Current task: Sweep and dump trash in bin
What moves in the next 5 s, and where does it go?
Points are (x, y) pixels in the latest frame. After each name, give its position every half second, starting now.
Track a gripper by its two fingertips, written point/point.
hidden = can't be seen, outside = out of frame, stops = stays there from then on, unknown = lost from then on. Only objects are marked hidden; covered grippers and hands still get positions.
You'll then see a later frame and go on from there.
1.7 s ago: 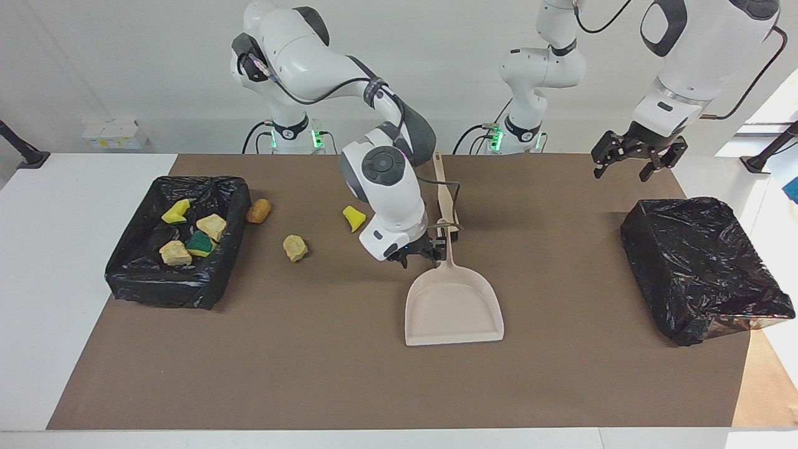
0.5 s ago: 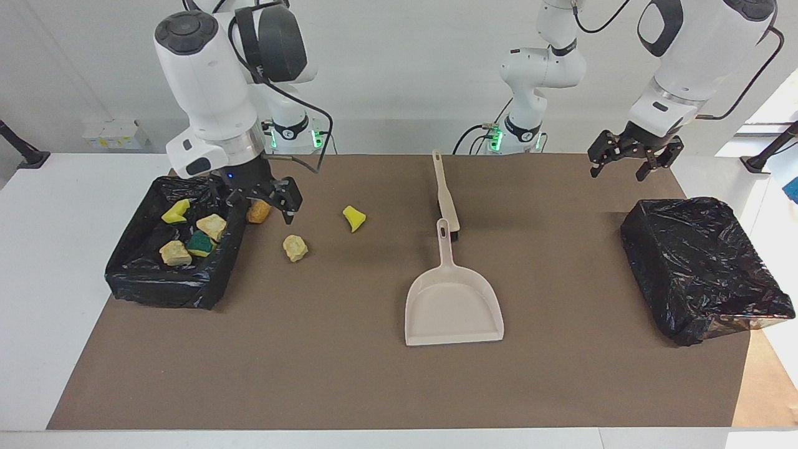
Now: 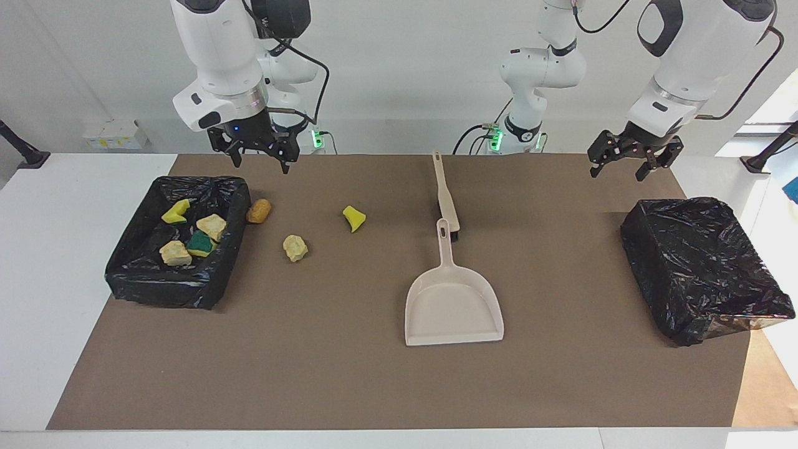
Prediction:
beige hand brush: (445, 198) (445, 198) (445, 198) (445, 198) (445, 198) (445, 198) (444, 198) (428, 195) (377, 186) (338, 187) (302, 184)
robot's left gripper: (596, 174)/(639, 177) (596, 174)/(638, 177) (596, 174)/(638, 177) (596, 174)/(638, 177) (578, 189)/(620, 193) (522, 224)/(561, 232) (460, 243)/(497, 249) (430, 245)/(464, 248) (428, 245)/(460, 247) (438, 247)/(446, 247) (441, 247)/(448, 248)
robot's right gripper: (240, 165)/(284, 172) (248, 156)/(290, 162) (267, 159)/(309, 159) (361, 158)/(399, 158) (405, 166)/(439, 167) (423, 175)/(453, 175) (422, 176)/(450, 175) (428, 173)/(436, 173) (377, 152)/(385, 154) (332, 153)/(341, 156) (306, 156)/(314, 160)

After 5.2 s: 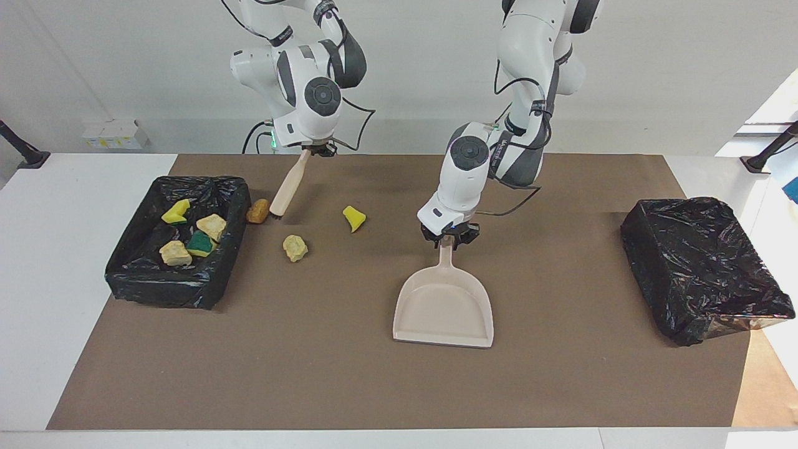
beige dustpan: (444, 303) (444, 303) (444, 303) (475, 311) (500, 299) (503, 286) (493, 253) (481, 240) (474, 233) stops
beige hand brush: (291, 182) (290, 172) (289, 161) (284, 168) (289, 167) (292, 162) (275, 170) (276, 176) (288, 181) (298, 174) (283, 163)
robot's left gripper: (437, 247)/(453, 248) (436, 245)/(456, 247) (443, 244)/(455, 245) (479, 255)/(491, 256) (513, 236)/(526, 240) (535, 219)/(545, 227) (547, 215)/(554, 225) (528, 210)/(532, 219) stops
robot's right gripper: (304, 150)/(313, 154) (309, 131)/(317, 136) (298, 128)/(306, 132) (290, 138)/(298, 140) (298, 137)/(306, 140) (296, 124)/(305, 128) (284, 136)/(293, 140) (282, 145)/(290, 148) (304, 149)/(313, 151) (304, 130)/(312, 133) (280, 123)/(288, 126)

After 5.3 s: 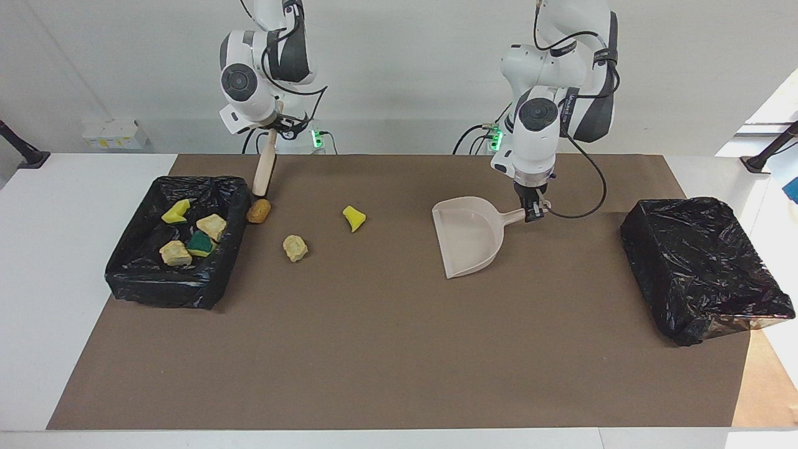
beige dustpan: (473, 233) (470, 233) (469, 233) (469, 233) (469, 233) (469, 233) (469, 233) (466, 234) (451, 233) (441, 229) (434, 224)
beige hand brush: (264, 163) (267, 168) (276, 191) (267, 197) (246, 212) (243, 213) (312, 211) (332, 205) (319, 203) (315, 207) (390, 213)
yellow sponge piece: (354, 218) (354, 218) (354, 218) (354, 218) (354, 218) (354, 218) (354, 218) (364, 216) (364, 216) (365, 216) (410, 211)
brown oval bread roll: (258, 211) (258, 217) (261, 225) (263, 226) (264, 226) (264, 226) (326, 218) (345, 217) (343, 216) (345, 216) (405, 230)
small pale croissant: (294, 247) (294, 247) (294, 247) (294, 247) (294, 247) (294, 247) (324, 247) (349, 254) (349, 254) (349, 255) (360, 258)
robot's left gripper: (525, 212)/(529, 221) (522, 212)/(526, 221) (522, 212)/(526, 221) (522, 212)/(526, 221) (522, 212)/(526, 221) (522, 212)/(526, 221) (522, 212)/(526, 221) (517, 211)/(521, 220) (494, 206)/(498, 214) (484, 201)/(488, 209) (483, 201)/(487, 209)
robot's right gripper: (271, 128)/(280, 130) (284, 148)/(293, 149) (277, 160)/(287, 161) (240, 170)/(250, 171) (242, 181)/(252, 181) (282, 182)/(291, 183) (340, 174)/(349, 175) (337, 167)/(347, 169) (316, 169)/(325, 171) (348, 178)/(356, 179) (394, 181)/(403, 182)

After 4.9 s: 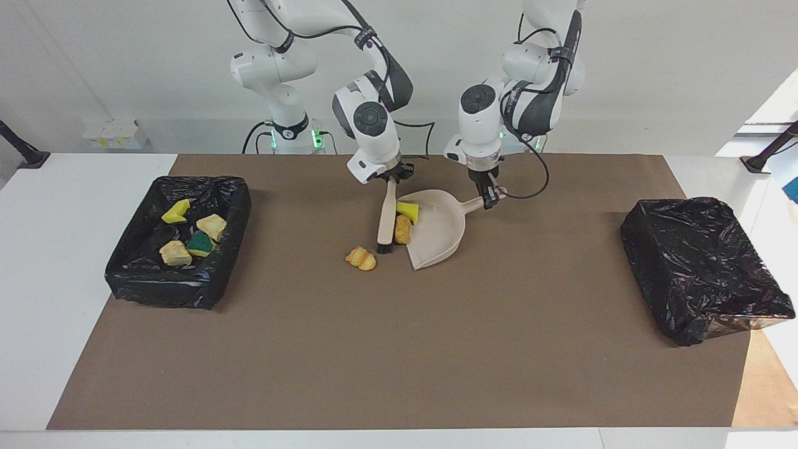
beige dustpan: (434, 224) (433, 224) (437, 236) (439, 241) (440, 243) (440, 243) (444, 243) (465, 247) (547, 246) (599, 246) (687, 227)
beige hand brush: (388, 213) (408, 213) (372, 231) (334, 255) (332, 260) (385, 249) (399, 234) (371, 193) (409, 181) (418, 177) (422, 178)
yellow sponge piece: (408, 211) (425, 211) (431, 222) (432, 227) (433, 228) (433, 228) (437, 230) (458, 231) (536, 227) (587, 229) (674, 211)
brown oval bread roll: (403, 229) (426, 232) (438, 251) (441, 255) (441, 257) (448, 257) (458, 258) (482, 263) (564, 266) (616, 268) (708, 248)
small pale croissant: (360, 258) (360, 258) (360, 258) (360, 258) (360, 258) (407, 256) (435, 256) (458, 258) (537, 258) (588, 259) (677, 242)
robot's left gripper: (483, 201)/(487, 208) (482, 205)/(486, 212) (490, 216)/(495, 224) (491, 219)/(496, 227) (491, 218)/(496, 226) (491, 220)/(495, 228) (500, 224)/(505, 232) (542, 223)/(548, 232) (619, 225)/(626, 236) (703, 220)/(710, 231) (789, 200)/(797, 211)
robot's right gripper: (391, 181)/(400, 181) (404, 179)/(413, 179) (360, 200)/(370, 199) (309, 227)/(319, 226) (366, 221)/(375, 220) (408, 215)/(416, 214) (393, 199)/(402, 198) (375, 152)/(384, 151) (406, 154)/(415, 154) (410, 149)/(418, 149) (414, 150)/(422, 149)

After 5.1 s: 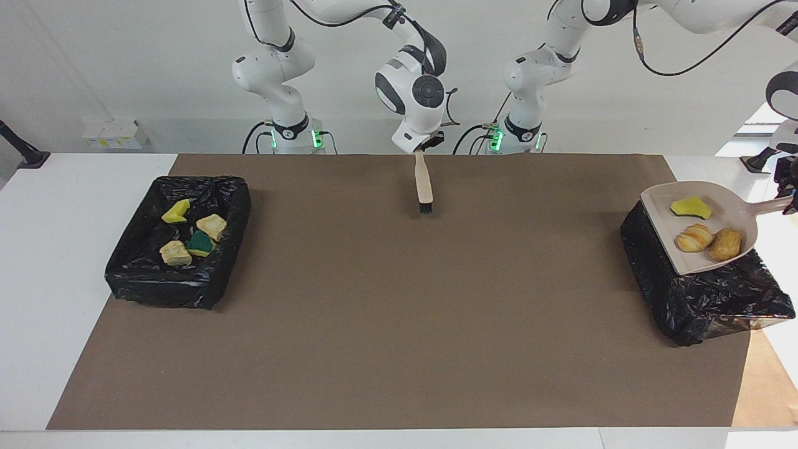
beige dustpan: (703, 223) (745, 230) (766, 224) (738, 211) (663, 229) (603, 253) (542, 277) (490, 295) (460, 299) (423, 309) (419, 313)
beige hand brush: (423, 178) (420, 177) (418, 180) (416, 185) (412, 190) stops
yellow sponge piece: (691, 207) (718, 221) (716, 232) (712, 237) hidden hidden (713, 234) stops
brown oval bread roll: (726, 244) (747, 257) (712, 259) stops
small pale croissant: (693, 238) (716, 252) (681, 242) (690, 246) hidden hidden (691, 246) stops
robot's left gripper: outside outside outside outside (729, 185)/(739, 195) (638, 204)/(650, 213) (573, 218)/(585, 225) (507, 237)/(519, 241) (439, 244)/(451, 247) (414, 252)/(425, 253) (415, 253)/(443, 253)
robot's right gripper: (413, 150)/(421, 150) (410, 150)/(418, 150) (410, 153)/(418, 153) (412, 159)/(420, 158) (395, 157)/(411, 157) (362, 147)/(393, 151) (281, 143)/(319, 146) (248, 145)/(290, 151) (241, 150)/(284, 156) (233, 151)/(277, 155) (228, 152)/(272, 157)

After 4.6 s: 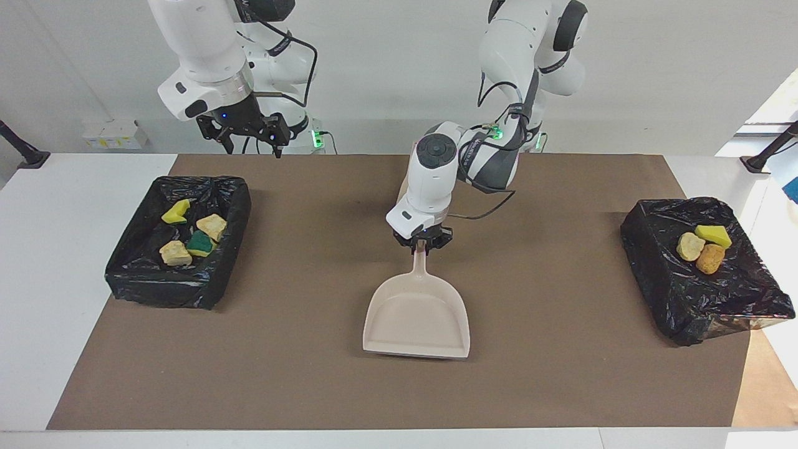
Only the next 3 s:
robot's left gripper: (414, 253)/(426, 253) (418, 252)/(449, 252) (479, 247)/(518, 248) (553, 239)/(594, 241) (594, 229)/(638, 233) (622, 177)/(666, 180) (609, 164)/(652, 168)
robot's right gripper: (233, 151)/(277, 155) (225, 153)/(270, 157) (218, 153)/(262, 159) (216, 148)/(260, 155) (216, 145)/(259, 151) (208, 146)/(251, 153) (206, 146)/(250, 153)

